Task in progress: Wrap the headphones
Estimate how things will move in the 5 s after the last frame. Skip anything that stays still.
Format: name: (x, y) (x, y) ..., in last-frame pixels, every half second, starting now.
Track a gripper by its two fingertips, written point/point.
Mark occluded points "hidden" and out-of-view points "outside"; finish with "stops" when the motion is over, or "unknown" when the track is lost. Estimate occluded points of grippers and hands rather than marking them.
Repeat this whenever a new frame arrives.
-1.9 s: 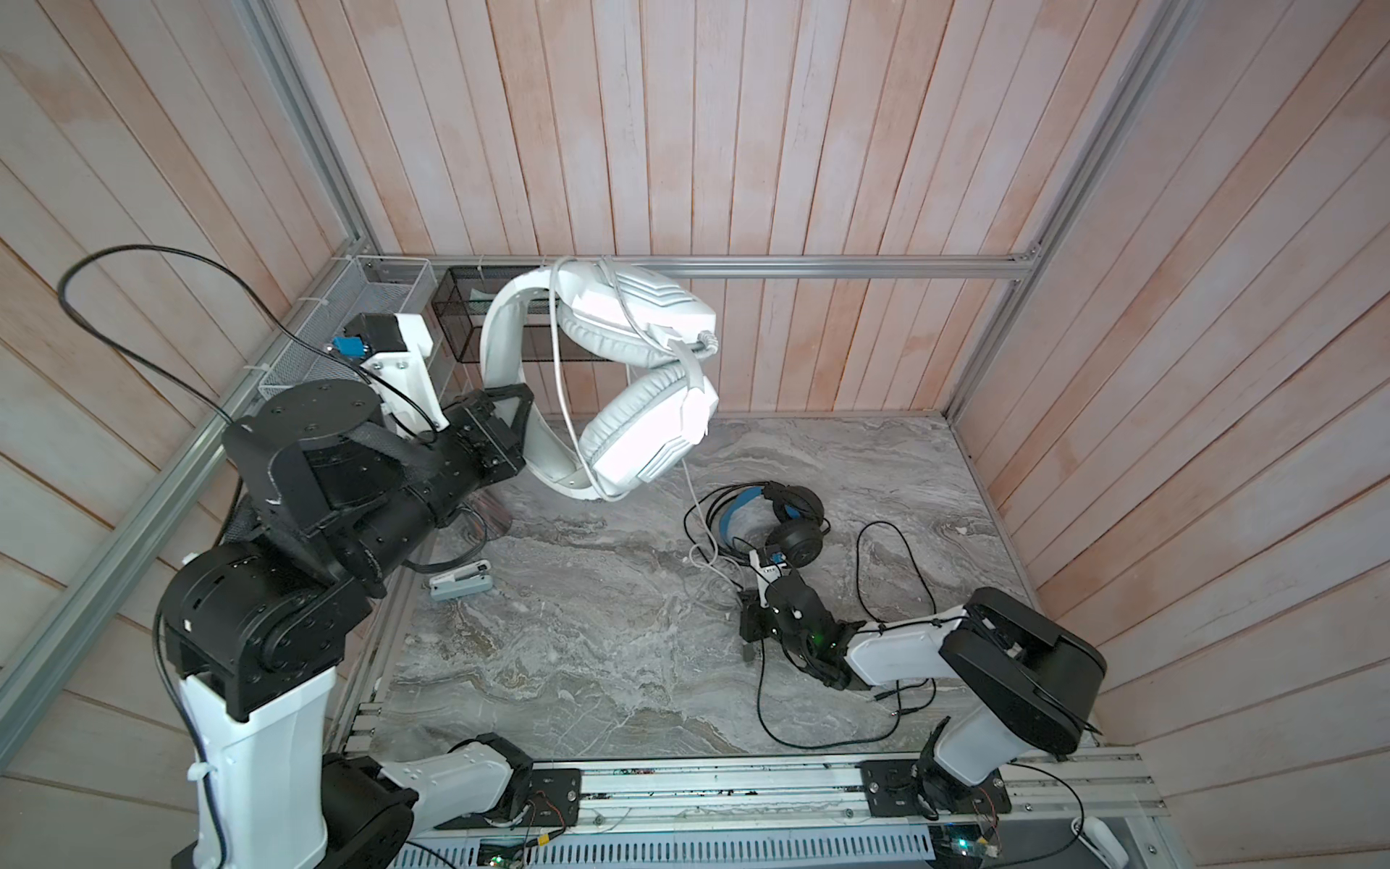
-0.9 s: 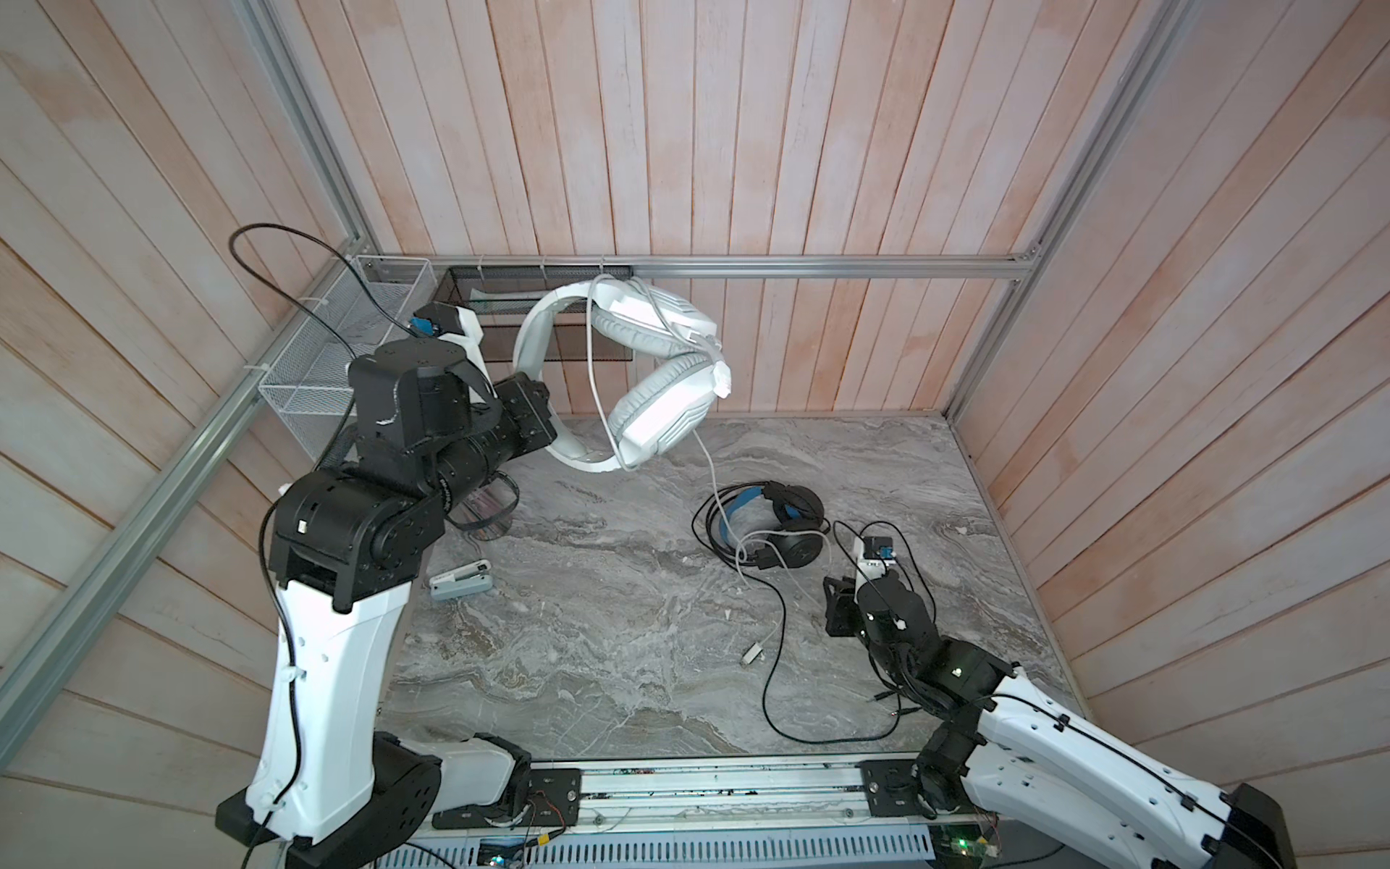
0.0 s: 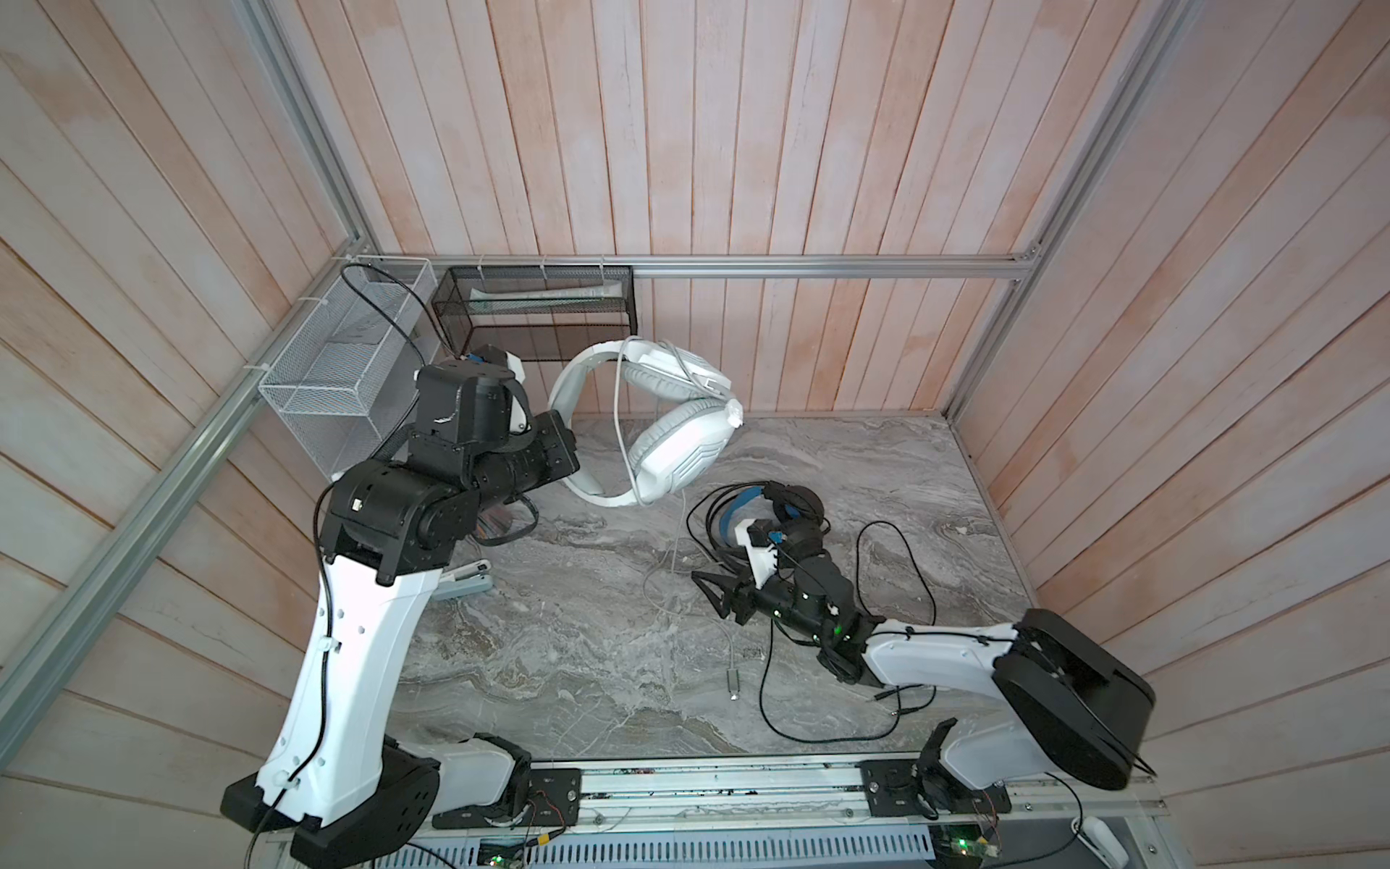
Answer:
white wired headphones: (645, 421) (641, 424) (630, 420) (619, 427) (613, 482) (634, 545) (669, 562) (669, 567) (636, 532) (595, 504) (585, 498)
robot's left gripper: (567, 439)/(573, 438) (564, 441)/(569, 439) (554, 436)/(559, 434) (532, 441)/(537, 440) (542, 490)/(546, 490) (558, 518)/(563, 519) (598, 524)/(603, 525) (602, 538)/(607, 539) (560, 527)/(565, 526) (536, 527)/(540, 524) (536, 529)/(540, 526)
robot's right gripper: (693, 572)/(714, 551) (661, 578)/(676, 558) (658, 591)/(659, 590) (645, 670)/(646, 669) (658, 626)/(659, 624) (714, 582)/(715, 581) (726, 551)/(727, 550) (682, 578)/(682, 576) (674, 603)/(675, 601) (666, 643)/(666, 641) (639, 692)/(640, 690)

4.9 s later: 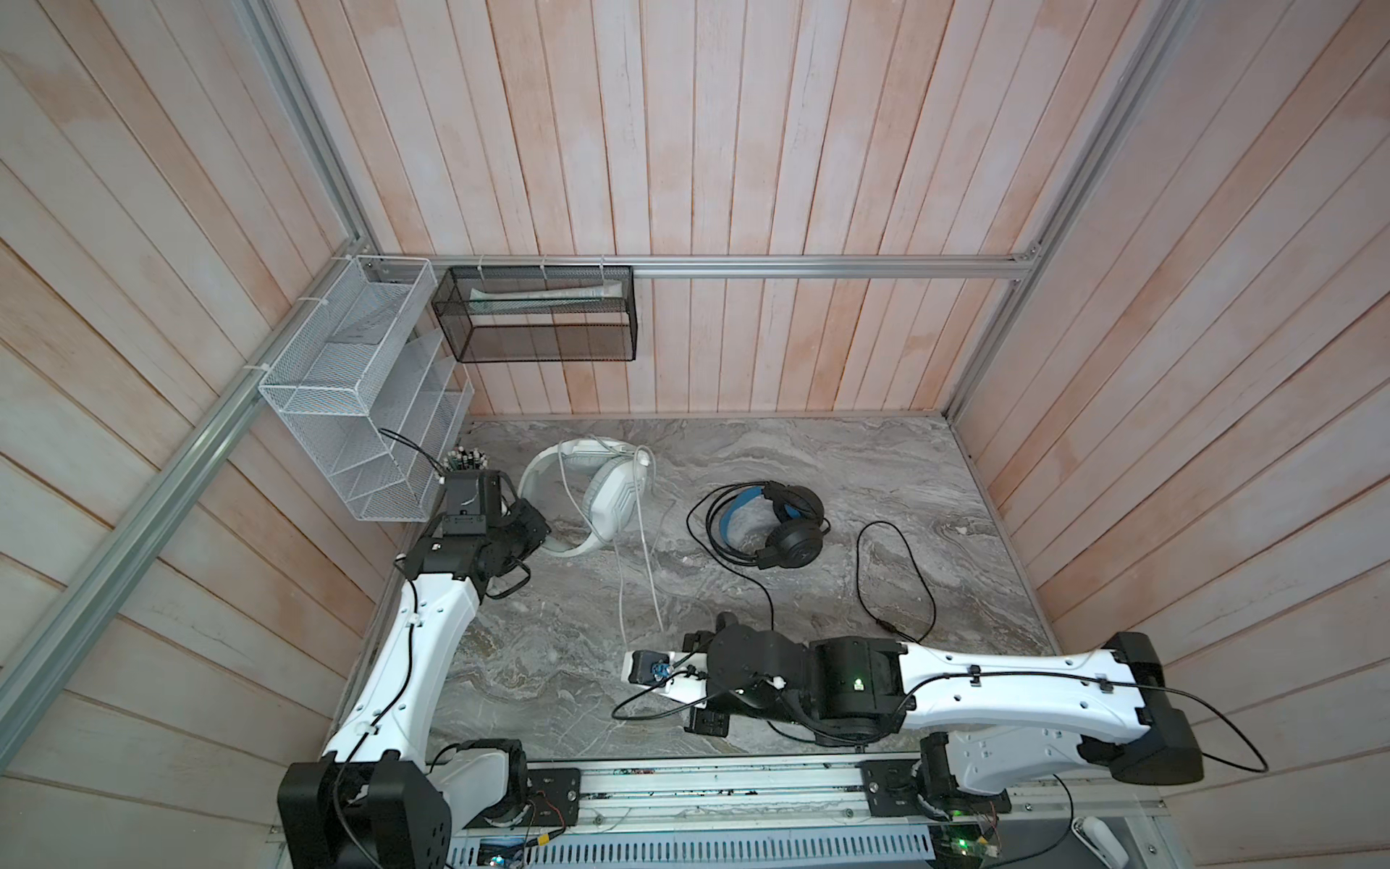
white wired headphones: (586, 498) (579, 498) (596, 523) (614, 554) (640, 579) (659, 595) (673, 606) (675, 608) (676, 598) (682, 600) (689, 606)
robot's left gripper: (537, 529)/(540, 526) (533, 530)/(535, 527) (538, 552)/(542, 550) (553, 570)/(558, 568) (583, 586)/(588, 586) (593, 589)/(597, 590) (613, 587)/(618, 588) (614, 590)/(619, 591) (611, 589)/(616, 589) (619, 597)/(623, 597) (625, 601)/(629, 601)
robot's right gripper: (644, 679)/(644, 677) (666, 696)/(666, 694) (662, 666)/(663, 664) (659, 613)/(659, 611) (669, 575)/(669, 573) (671, 548)/(672, 547) (692, 502)/(694, 500) (693, 495)/(695, 493) (698, 494)/(699, 493) (701, 480)/(703, 479) (697, 471)/(723, 453)

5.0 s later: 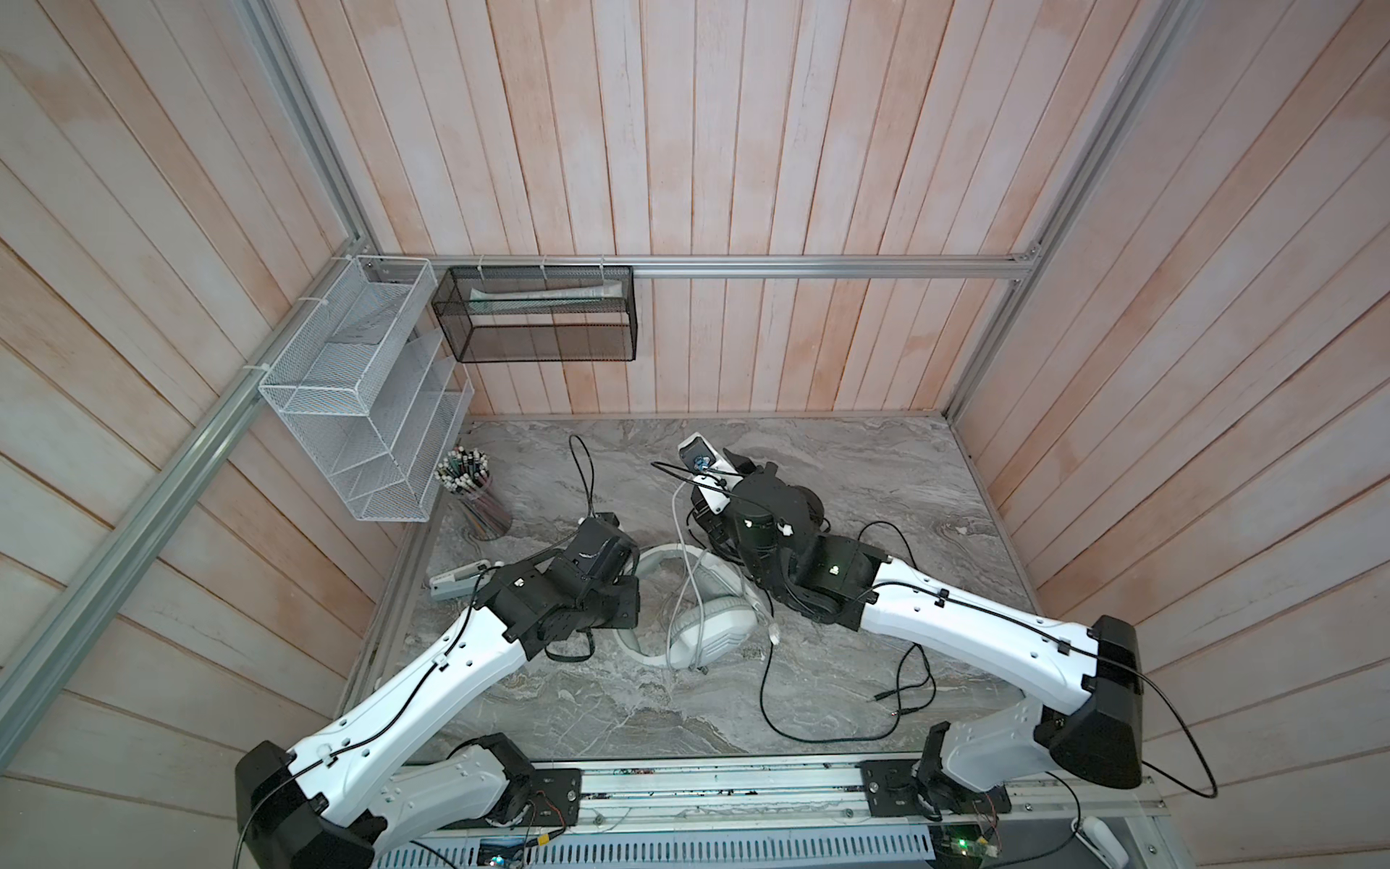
robot's right gripper: (698, 470)/(723, 453) (703, 486)/(735, 463) (727, 475)/(770, 456) (725, 487)/(776, 468) (753, 507)/(806, 486) (802, 492)/(851, 469) (793, 519)/(839, 502) (740, 571)/(775, 549) (647, 590)/(663, 557) (616, 580)/(629, 554) (673, 494)/(673, 493)

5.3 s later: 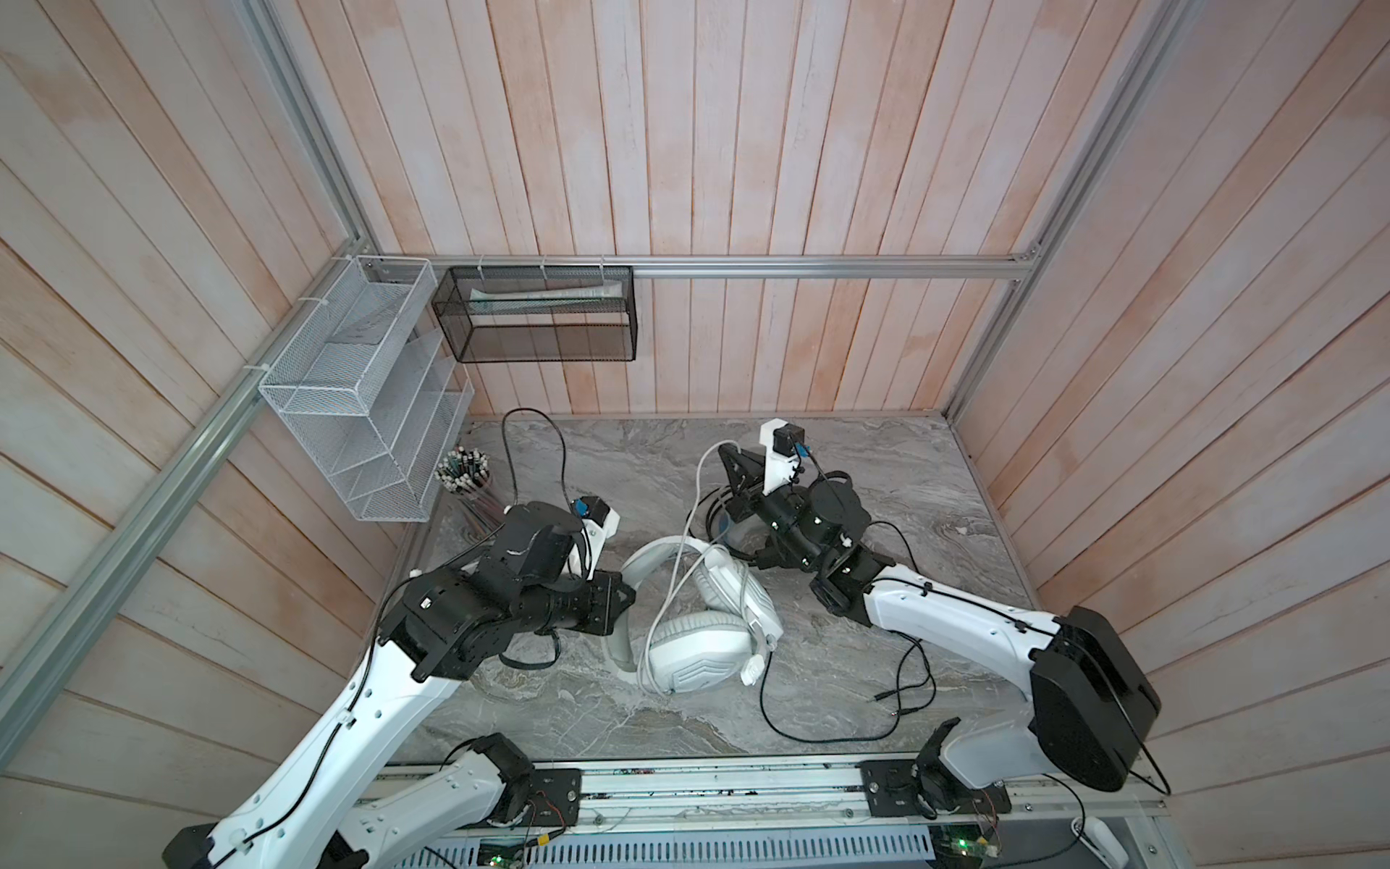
white wired headphones: (691, 615) (682, 593) (673, 554) (667, 519) (679, 459) (689, 421) (687, 409) (688, 415) (670, 405) (623, 362) (611, 406)
robot's left gripper: (629, 596)/(634, 597) (615, 580)/(620, 580) (595, 555)/(599, 554) (596, 528)/(601, 526) (602, 465)/(607, 463) (605, 424)/(610, 422) (605, 423)/(610, 421) (605, 424)/(610, 422) (598, 425)/(604, 423) (540, 379)/(545, 376) (540, 411)/(544, 409)
robot's right gripper: (722, 448)/(723, 447) (737, 452)/(738, 451) (729, 468)/(730, 467) (693, 510)/(695, 509) (694, 544)/(711, 531) (707, 546)/(729, 531) (662, 548)/(682, 536) (649, 534)/(664, 528) (649, 541)/(649, 541) (635, 616)/(636, 615) (622, 687)/(623, 686)

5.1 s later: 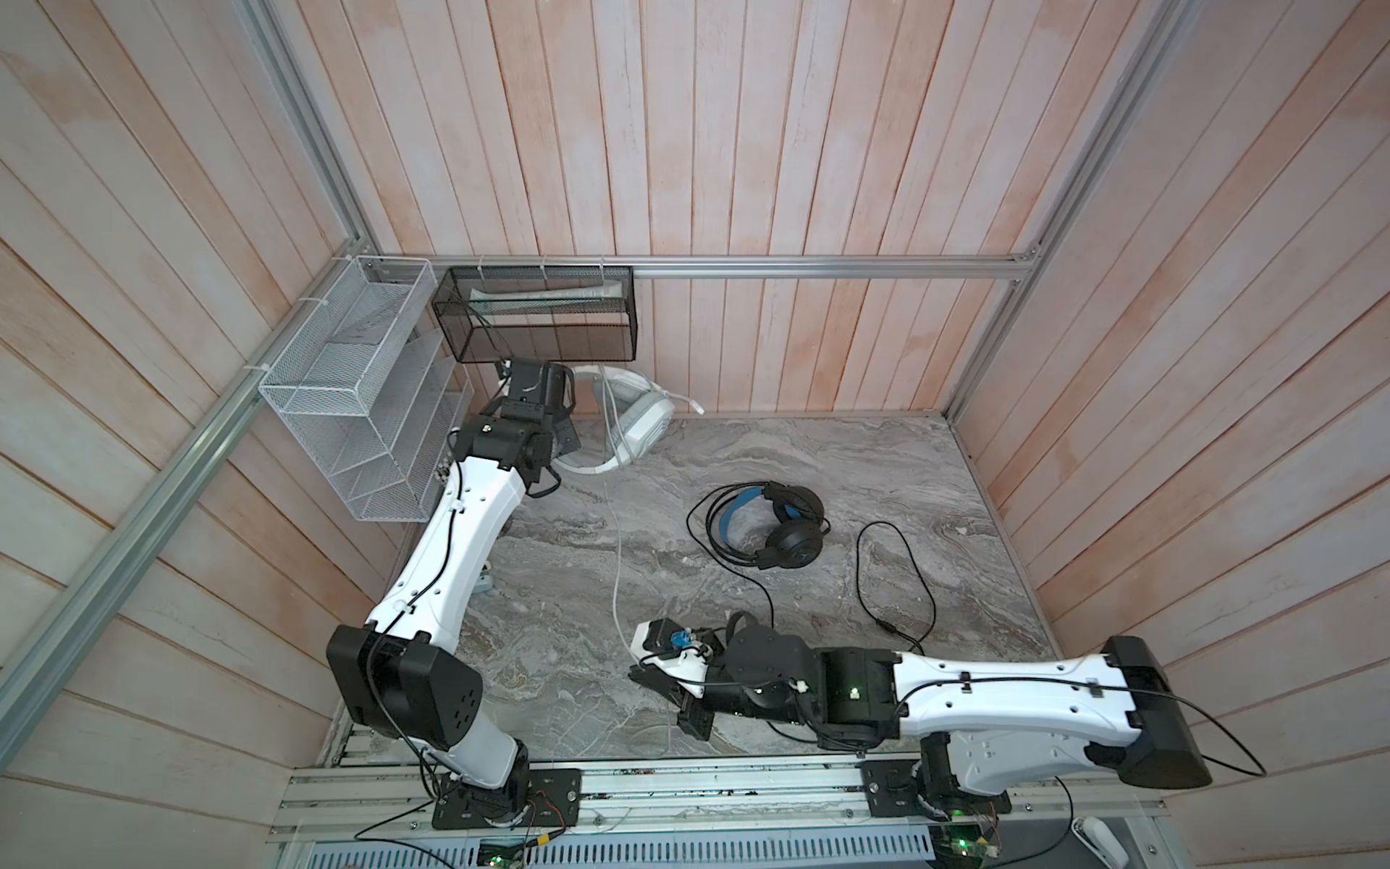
white wired headphones: (610, 419) (654, 539) (645, 580) (660, 592) (670, 575) (675, 534) (680, 493) (683, 479) (683, 469) (677, 459) (655, 442)
robot's left gripper: (541, 435)/(545, 434) (586, 523)/(591, 524) (570, 550)/(575, 551) (598, 555)/(603, 557) (599, 556)/(604, 558) (593, 493)/(598, 495) (605, 460)/(610, 460) (608, 452)/(612, 452) (606, 444)/(611, 444) (603, 443)/(608, 442) (591, 423)/(596, 422)
robot's right gripper: (629, 672)/(629, 671) (692, 570)/(693, 569) (741, 526)/(742, 525) (731, 474)/(733, 473) (709, 484)/(710, 483) (699, 522)/(713, 505) (694, 552)/(710, 529) (665, 587)/(679, 561) (676, 597)/(691, 576) (673, 615)/(681, 603) (662, 645)/(663, 644)

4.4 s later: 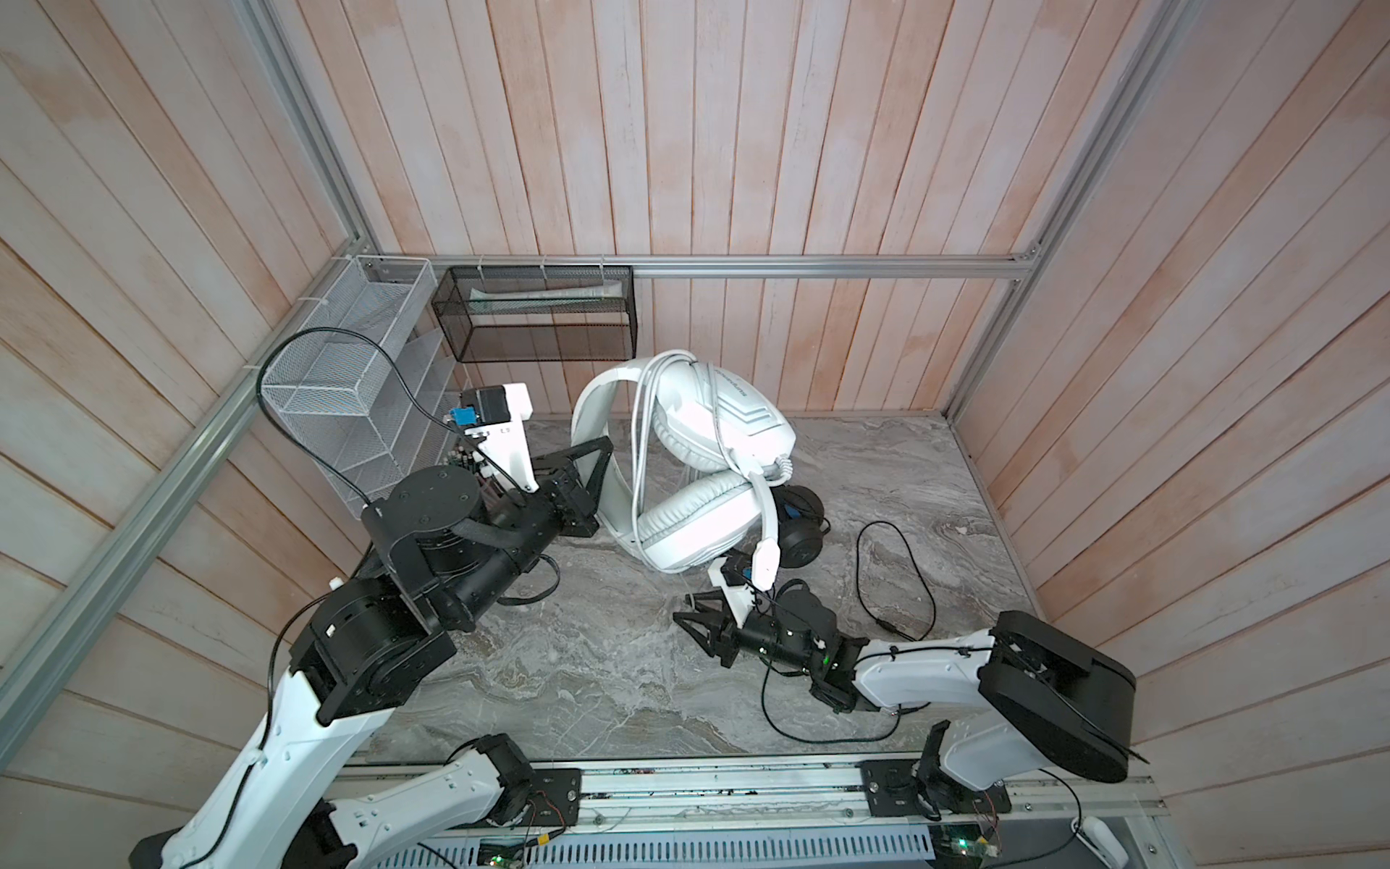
white wired headphones: (682, 463) (659, 445) (636, 428) (653, 510) (669, 583) (671, 603) (681, 611) (694, 609) (702, 596) (698, 574) (684, 545)
robot's left gripper: (605, 444)/(610, 443) (592, 433)/(598, 432) (560, 431)/(566, 430) (591, 496)/(596, 497) (600, 544)/(605, 546) (601, 554)/(606, 555) (617, 567)/(622, 569) (630, 565)/(635, 566) (641, 550)/(645, 552) (620, 527)/(625, 527) (616, 522)/(620, 521)
robot's right gripper: (674, 614)/(684, 598) (671, 625)/(671, 625) (627, 726)/(627, 724) (661, 637)/(662, 635) (720, 540)/(721, 538) (748, 497)/(749, 495) (722, 508)/(723, 506) (722, 521)/(725, 516) (716, 533)/(721, 524) (710, 543)/(711, 540) (701, 539)/(702, 538)

